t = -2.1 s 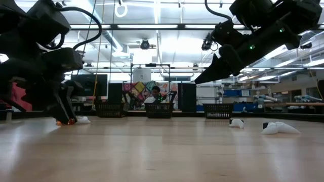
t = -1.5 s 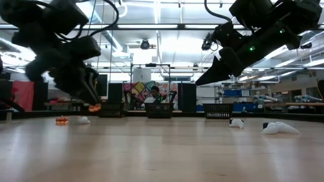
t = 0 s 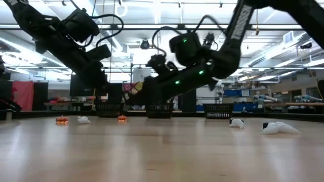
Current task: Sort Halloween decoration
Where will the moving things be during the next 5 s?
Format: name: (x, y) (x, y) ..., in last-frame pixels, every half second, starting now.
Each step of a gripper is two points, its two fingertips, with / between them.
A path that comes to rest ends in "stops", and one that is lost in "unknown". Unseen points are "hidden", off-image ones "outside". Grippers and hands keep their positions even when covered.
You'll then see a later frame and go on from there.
orange pumpkin decoration: (122, 118) hidden hidden hidden hidden hidden hidden (102, 98) hidden hidden hidden
robot's left gripper: (115, 94)/(115, 94) (114, 79)/(115, 79) (115, 68)/(115, 67) (112, 45)/(112, 45) (100, 46)/(101, 46) (100, 47)/(101, 47) (99, 48)/(101, 48) (99, 49)/(101, 49) (101, 50)/(102, 50) (101, 52)/(102, 52) (105, 47)/(104, 47)
robot's right gripper: (127, 102)/(131, 101) (113, 119)/(120, 119) (116, 122)/(118, 122) (98, 91)/(102, 91) (108, 73)/(113, 74) (102, 83)/(106, 83) (107, 97)/(111, 98) (106, 100)/(112, 101) (107, 84)/(114, 85) (110, 70)/(115, 70) (129, 84)/(131, 84)

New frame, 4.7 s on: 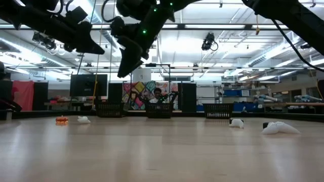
small black decoration: (236, 122) (236, 122) (236, 122) (236, 122) (236, 122) (236, 122) (232, 121) (225, 114) (211, 97) (182, 90) (163, 96)
robot's left gripper: (103, 53)/(104, 53) (104, 58)/(103, 57) (118, 67)/(117, 66) (125, 73)/(123, 71) stops
robot's right gripper: (119, 75)/(123, 75) (144, 90)/(145, 89) (185, 88)/(186, 88) (224, 99)/(228, 99) (227, 111)/(234, 110) (239, 125)/(244, 123) (238, 126)/(239, 125) (229, 112)/(230, 112) (221, 96)/(221, 96) (176, 90)/(176, 90) (157, 95)/(158, 96)

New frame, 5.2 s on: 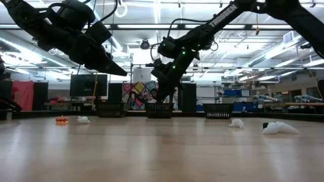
robot's left gripper: (125, 74)/(123, 73) (125, 75)/(123, 74) (125, 75)/(123, 74) (125, 75)/(123, 74) (125, 75)/(123, 74) (121, 81)/(118, 80) (120, 81)/(117, 80) (110, 91)/(106, 89) (102, 103)/(89, 104) (109, 96)/(101, 96) (103, 116)/(93, 117)
robot's right gripper: (157, 99)/(157, 99) (162, 102)/(163, 103) (160, 102)/(162, 102) (161, 102)/(162, 103) (160, 100)/(163, 101) (153, 69)/(156, 71) (145, 77)/(148, 79) (150, 91)/(153, 92) (155, 90)/(158, 90) (152, 87)/(155, 87) (159, 88)/(161, 87)

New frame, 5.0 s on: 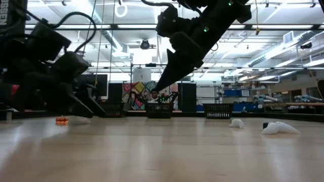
robot's left gripper: (103, 116)/(93, 117) (98, 112)/(87, 113) (105, 122)/(95, 125) (103, 125)/(98, 126) (106, 123)/(106, 123) (115, 116)/(115, 116) (123, 103)/(123, 103) (113, 87)/(113, 87) (96, 88)/(96, 88) (97, 80)/(97, 80) (97, 81)/(97, 81)
robot's right gripper: (159, 88)/(161, 87) (154, 84)/(157, 84) (153, 83)/(156, 83) (154, 84)/(156, 84) (162, 88)/(164, 87) (170, 75)/(172, 75) (151, 80)/(153, 82) (113, 87)/(118, 89) (75, 102)/(82, 102) (72, 116)/(79, 115) (75, 128)/(78, 127)

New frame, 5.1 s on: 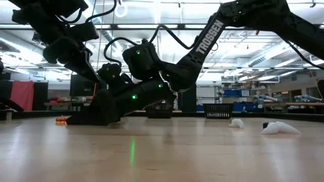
robot's left gripper: (97, 81)/(97, 81) (96, 82)/(96, 82) (95, 82)/(95, 82) (95, 82)/(95, 82) (95, 82)/(95, 82) (95, 82)/(95, 82) (94, 82)/(94, 82) (93, 83)/(93, 83) (94, 83)/(94, 83) (94, 83)/(94, 83) (87, 88)/(87, 88)
robot's right gripper: (75, 129)/(77, 128) (78, 126)/(79, 126) (90, 122)/(91, 122) (113, 120)/(114, 119) (137, 109)/(137, 109) (172, 103)/(172, 103) (194, 102)/(193, 101) (212, 99)/(213, 98) (220, 101)/(221, 99) (219, 100)/(221, 98) (174, 70)/(175, 70)

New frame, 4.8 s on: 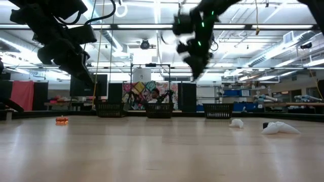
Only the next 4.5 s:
orange pumpkin decoration: (62, 120) (62, 120) (62, 120) (62, 120) (63, 120) (63, 120) (70, 114) (87, 105) (107, 94) (112, 93)
robot's left gripper: (92, 84)/(92, 84) (88, 97)/(86, 97) (77, 107)/(70, 107) (62, 118)/(54, 118) (64, 121)/(57, 122) (62, 121)/(58, 122) (69, 116)/(65, 117) (82, 109)/(80, 110) (110, 93)/(110, 94) (111, 91)/(112, 92)
robot's right gripper: (195, 81)/(197, 80) (151, 62)/(153, 64) (153, 79)/(154, 81) (148, 73)/(149, 75) (148, 72)/(149, 75) (148, 73)/(150, 76) (152, 78)/(154, 80) (155, 81)/(157, 83) (154, 80)/(156, 82) (152, 77)/(153, 79)

